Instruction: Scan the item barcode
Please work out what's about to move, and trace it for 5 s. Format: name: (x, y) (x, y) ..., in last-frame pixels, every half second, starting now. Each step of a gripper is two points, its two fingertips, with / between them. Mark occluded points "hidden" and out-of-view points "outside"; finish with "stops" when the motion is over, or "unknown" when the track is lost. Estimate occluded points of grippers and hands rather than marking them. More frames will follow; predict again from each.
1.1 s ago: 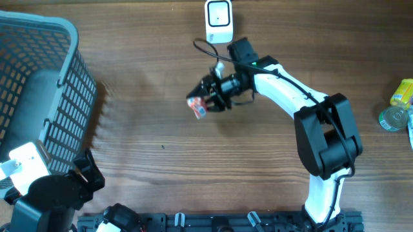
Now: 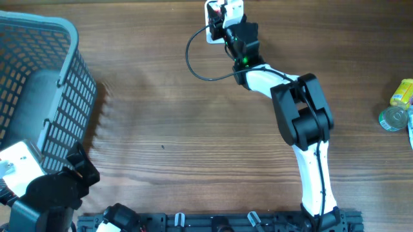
small red and white packet: (218, 12) hidden hidden (280, 6) (362, 68) (376, 85) stops
robot's left gripper: (32, 169)/(78, 145) (30, 169)/(76, 145) (30, 170)/(76, 146) (29, 173)/(76, 149) (41, 158)/(85, 135) (57, 135)/(102, 114) (0, 142)/(53, 122) (24, 38)/(86, 24) outside outside/(25, 168) outside/(34, 224)
robot's right gripper: (208, 3)/outside (205, 8)/(217, 2) (209, 5)/outside outside (384, 58)/(399, 64) (365, 63)/(394, 77) (389, 142)/outside (362, 153)/outside (374, 155)/outside (373, 183)/outside outside

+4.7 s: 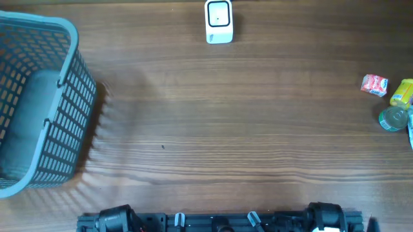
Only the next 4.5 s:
robot's left gripper: outside outside/(41, 219) (48, 216)/(101, 205) (62, 230)/(110, 220) (62, 230)/(110, 220) (62, 230)/(110, 220) (46, 200)/(101, 193) (97, 126)/(138, 130) (113, 129)/(147, 132) (112, 130)/(147, 131)
robot's right gripper: (378, 211)/outside outside (316, 198)/(369, 187) (304, 131)/(349, 114) (285, 125)/(318, 115) stops

